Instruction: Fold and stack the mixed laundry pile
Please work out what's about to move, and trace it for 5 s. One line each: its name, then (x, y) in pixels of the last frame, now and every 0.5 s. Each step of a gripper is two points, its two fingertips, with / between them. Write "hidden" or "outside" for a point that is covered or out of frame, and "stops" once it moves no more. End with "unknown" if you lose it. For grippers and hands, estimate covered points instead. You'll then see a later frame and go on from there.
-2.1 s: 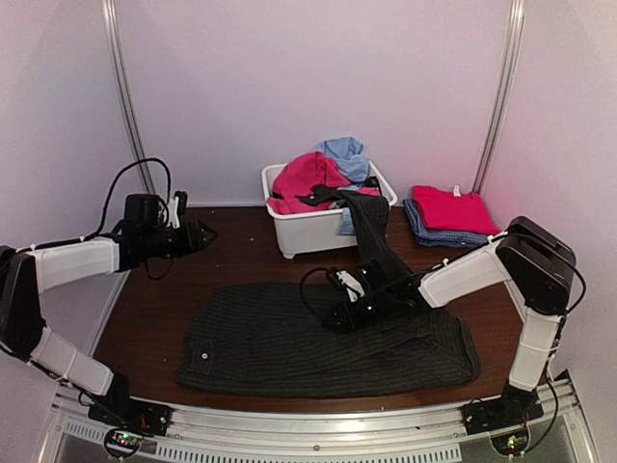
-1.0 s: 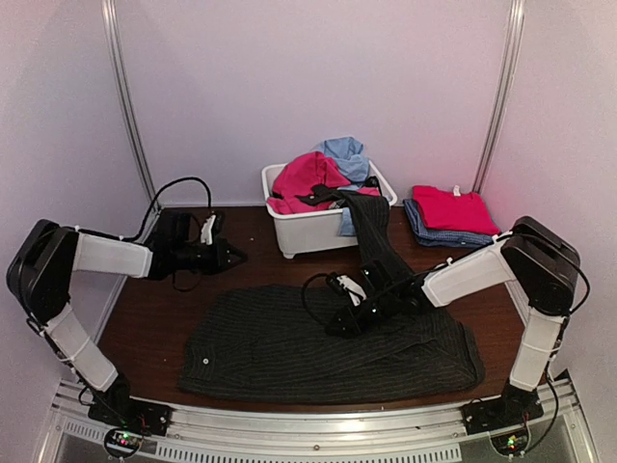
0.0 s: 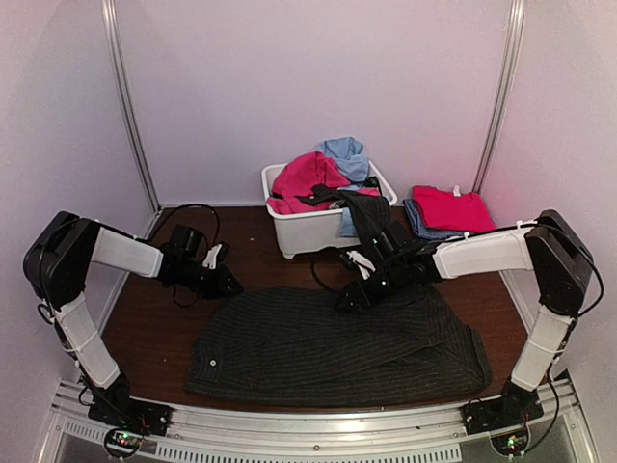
dark pinstriped shirt: (347, 338) (351, 335) (359, 339) (362, 342) (362, 342) (362, 342) (362, 342) (362, 342) (362, 342) (362, 342) (352, 336)
robot's left gripper: (240, 292)/(243, 291) (266, 286)/(267, 286) (270, 338)/(277, 355) (227, 288)/(247, 297) (228, 316)/(247, 321) (208, 335)/(217, 337) (210, 310)/(229, 312) (204, 298)/(223, 298) (204, 297)/(224, 297) stops
robot's right gripper: (335, 309)/(347, 304) (336, 280)/(348, 278) (330, 280)/(341, 279) (296, 319)/(306, 314) (304, 349)/(307, 345) (315, 349)/(317, 344) (293, 333)/(299, 324) (295, 352)/(303, 342) (300, 338)/(307, 330) (297, 350)/(301, 346) (293, 304)/(293, 304)

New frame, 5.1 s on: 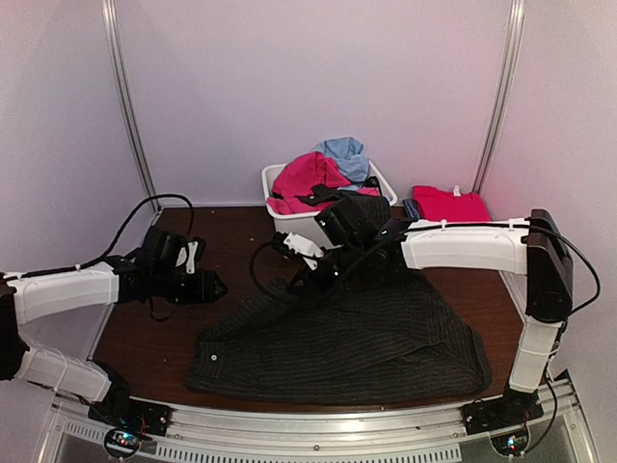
dark pinstriped shirt: (349, 334) (342, 324) (338, 326) (337, 330) (336, 329) (332, 328) (330, 327) (331, 327) (332, 324) (336, 321) (336, 316)
robot's left gripper: (209, 293)/(227, 290) (247, 299)/(250, 299) (181, 292)/(200, 284) (223, 257)/(237, 256) (237, 290)/(244, 290) (227, 289)/(238, 288) (224, 288)/(240, 287) (215, 264)/(232, 263) (218, 267)/(233, 269) (229, 265)/(237, 267) (233, 269)/(235, 269)
robot's right gripper: (290, 290)/(290, 290) (290, 260)/(290, 260) (248, 254)/(256, 243) (323, 238)/(340, 226) (395, 285)/(410, 284) (403, 249)/(417, 249) (385, 238)/(394, 237) (383, 235)/(385, 235) (391, 223)/(391, 223) (401, 209)/(401, 209) (401, 206)/(401, 206)

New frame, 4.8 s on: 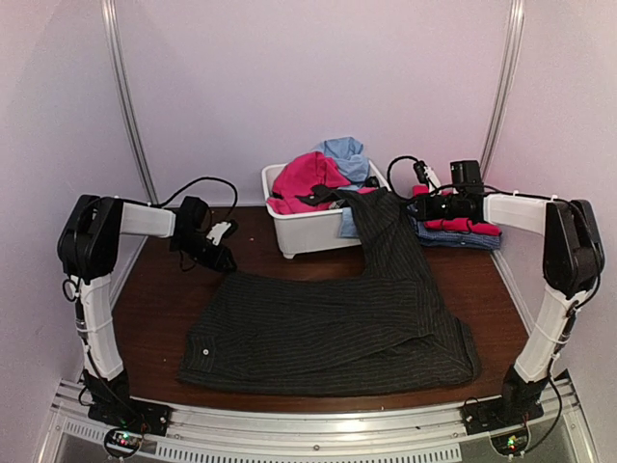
dark pinstriped shirt: (336, 320) (335, 310) (334, 303) (339, 304) (347, 310) (353, 315) (355, 318) (341, 330) stops
robot's left gripper: (229, 267)/(236, 270) (233, 267)/(233, 267) (226, 246)/(226, 246) (221, 261)/(221, 261) (220, 296)/(220, 296) (218, 298)/(218, 298) (219, 331)/(219, 331) (216, 324)/(218, 337) (232, 306)/(239, 323) (223, 307)/(230, 328) (208, 246)/(233, 280)
robot's right gripper: (402, 208)/(402, 208) (399, 195)/(399, 195) (400, 204)/(400, 204) (421, 211)/(421, 211) (438, 239)/(438, 239) (447, 266)/(447, 266) (448, 276)/(448, 276) (442, 298)/(442, 298) (433, 316)/(441, 320) (420, 252)/(440, 257) (393, 265)/(409, 268)

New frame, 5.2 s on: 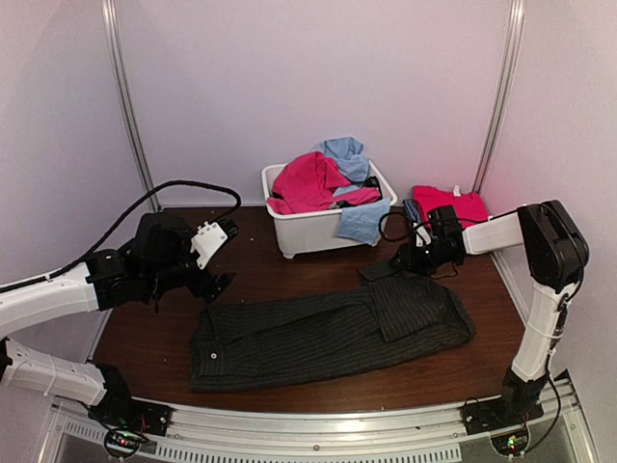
dark pinstriped shirt: (339, 332) (340, 330) (343, 326) (345, 324) (345, 324) (341, 327) (337, 332) (332, 330) (329, 332) stops
robot's left gripper: (206, 241)/(233, 274) (223, 223)/(253, 254) (328, 237)/(351, 280) (357, 222)/(379, 258) (370, 225)/(371, 226) (404, 255)/(404, 256) (460, 294)/(460, 294) (313, 270)/(313, 271) (264, 293)/(264, 293) (246, 301)/(246, 301) (212, 316)/(235, 318)
robot's right gripper: (390, 264)/(403, 268) (403, 245)/(403, 245) (398, 226)/(398, 226) (385, 222)/(385, 222) (383, 221)/(383, 221) (455, 182)/(464, 197) (471, 182)/(490, 194) (454, 194)/(471, 204) (434, 219)/(448, 228) (402, 266)/(411, 270) (381, 302)/(390, 303)

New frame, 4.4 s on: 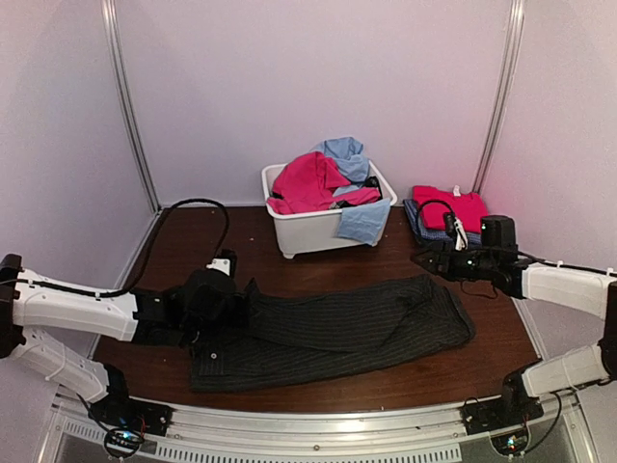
dark pinstriped shirt: (327, 334) (325, 332) (328, 327) (343, 317) (346, 315) (347, 315) (349, 314) (350, 313) (352, 312) (355, 310) (364, 305)
robot's left gripper: (246, 298)/(247, 298) (221, 319)/(238, 319) (236, 291)/(259, 297) (256, 323)/(277, 329) (223, 288)/(243, 288) (196, 321)/(215, 314) (183, 310)/(201, 300) (171, 298)/(189, 287) (169, 299)/(188, 287) (173, 304)/(191, 292) (179, 307)/(197, 296)
robot's right gripper: (410, 257)/(421, 262) (379, 296)/(387, 297) (384, 292)/(394, 294) (399, 273)/(412, 275) (353, 289)/(367, 286) (248, 345)/(259, 328) (235, 379)/(248, 355) (223, 349)/(251, 320) (236, 342)/(250, 329) (261, 307)/(262, 307) (279, 282)/(279, 282)

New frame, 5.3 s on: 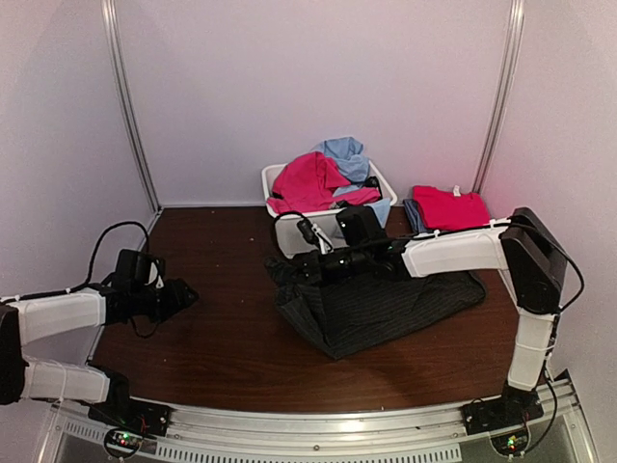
dark pinstriped shirt: (369, 302) (378, 296) (394, 293) (409, 291) (416, 296) (416, 297) (415, 298) (369, 327) (328, 352) (328, 352) (318, 338)
robot's left gripper: (180, 307)/(198, 296) (182, 311)/(200, 300) (182, 302)/(200, 292) (182, 303)/(200, 293) (181, 298)/(199, 289) (216, 266)/(236, 266) (218, 259)/(240, 260) (193, 248)/(216, 246) (227, 287)/(246, 291) (279, 344)/(293, 353) (282, 340)/(282, 340)
robot's right gripper: (286, 279)/(286, 279) (325, 271)/(326, 271) (374, 257)/(374, 257) (404, 266)/(404, 266) (421, 256)/(425, 263) (406, 236)/(417, 238) (368, 296)/(382, 293) (308, 385)/(313, 370) (337, 321)/(346, 306) (368, 341)/(382, 338) (353, 337)/(354, 337)

